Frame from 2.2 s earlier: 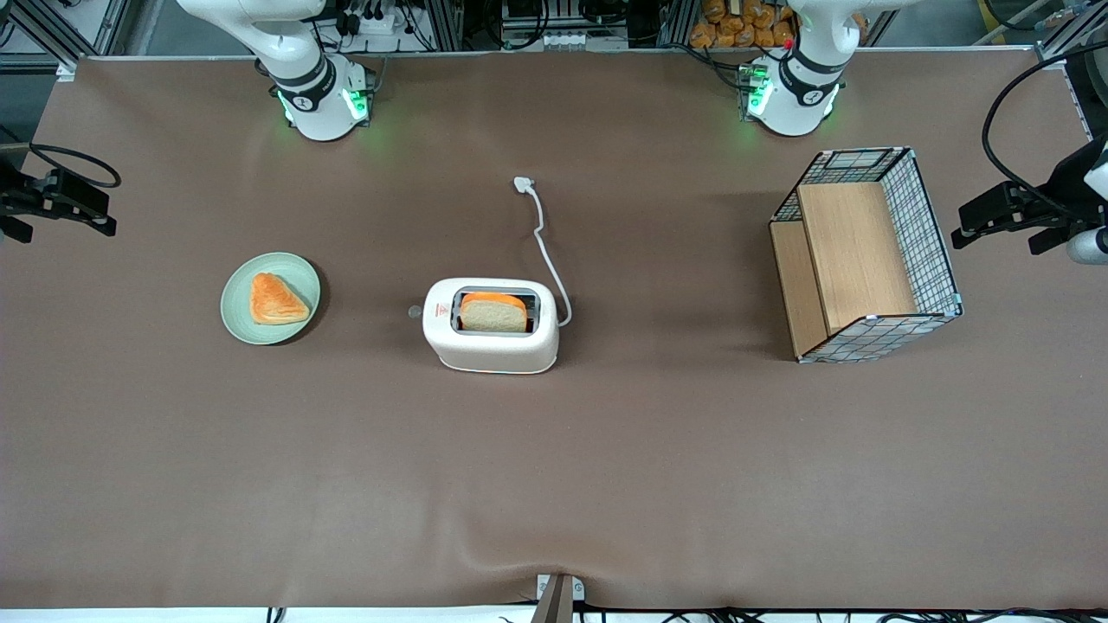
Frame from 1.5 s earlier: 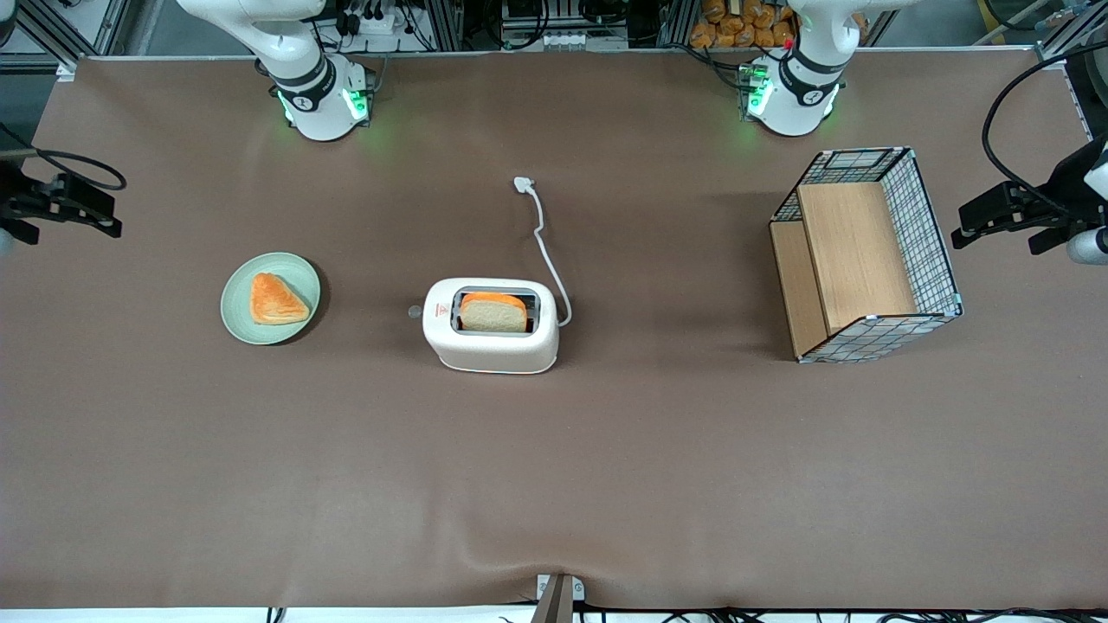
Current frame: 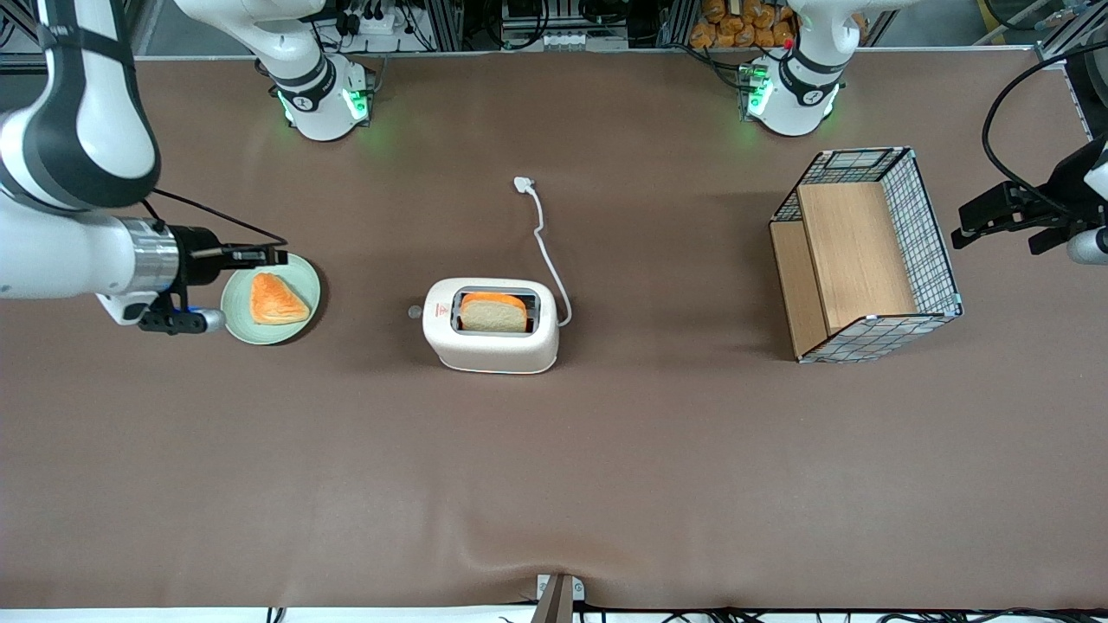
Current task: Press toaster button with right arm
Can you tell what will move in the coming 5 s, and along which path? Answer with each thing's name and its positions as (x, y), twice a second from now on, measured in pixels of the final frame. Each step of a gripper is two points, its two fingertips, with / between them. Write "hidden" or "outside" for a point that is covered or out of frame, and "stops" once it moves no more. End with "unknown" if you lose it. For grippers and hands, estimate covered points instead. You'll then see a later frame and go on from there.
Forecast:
gripper: (287, 257)/(288, 257) (338, 285)/(338, 285) (379, 297)/(380, 297) (397, 298)/(397, 298) (411, 305)/(411, 305) (413, 307)/(413, 307) (414, 310)/(414, 310) (415, 314)/(416, 314) stops

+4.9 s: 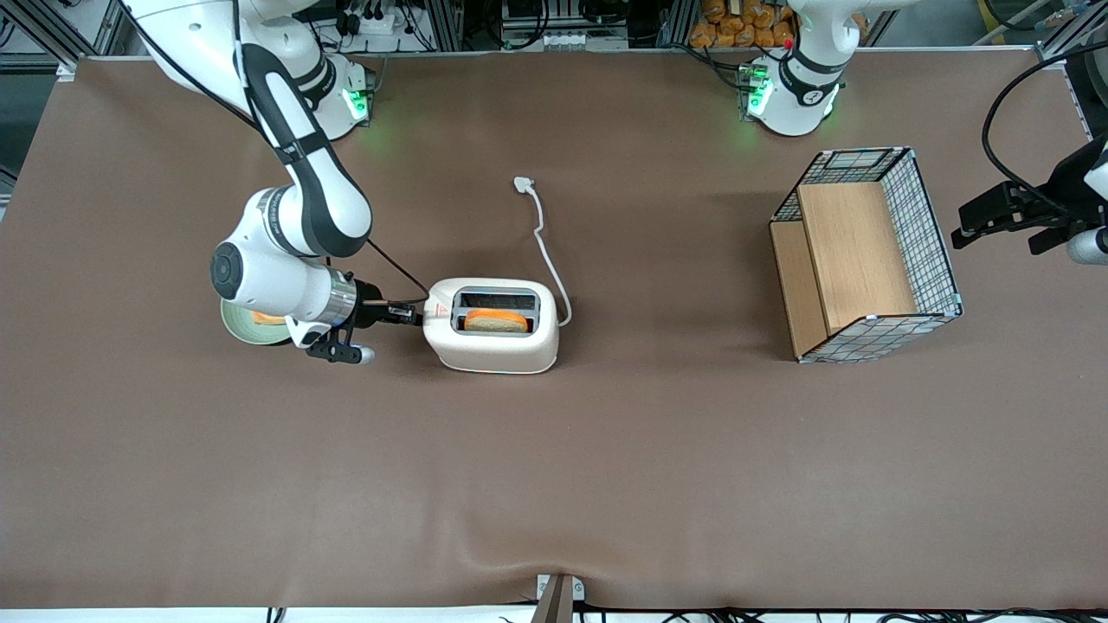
gripper: (420, 320)/(420, 320) (422, 322)/(422, 322) (422, 323)/(422, 323) (422, 323)/(422, 323) (422, 323)/(422, 323) (422, 323)/(422, 323) (422, 323)/(422, 323) (422, 322)/(422, 322) (421, 320)/(421, 320) (414, 321)/(414, 321) (358, 335)/(364, 334)

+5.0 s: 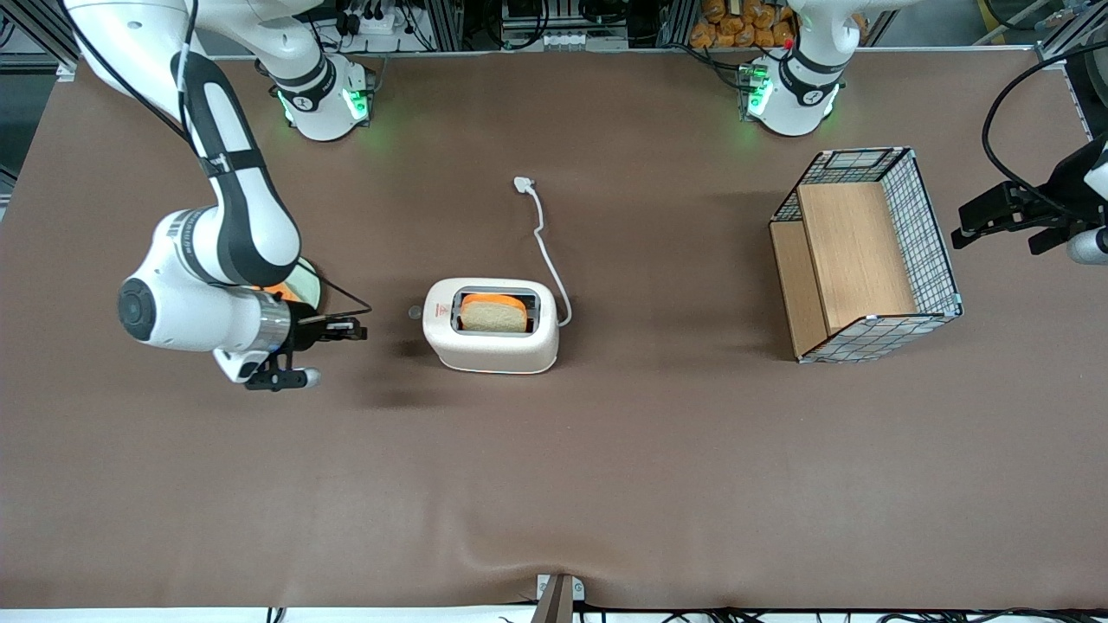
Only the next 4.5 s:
gripper: (360, 334)/(366, 334) (248, 351)/(290, 344) (151, 343)/(206, 337) (62, 251)/(126, 246) (44, 209)/(114, 206) stops

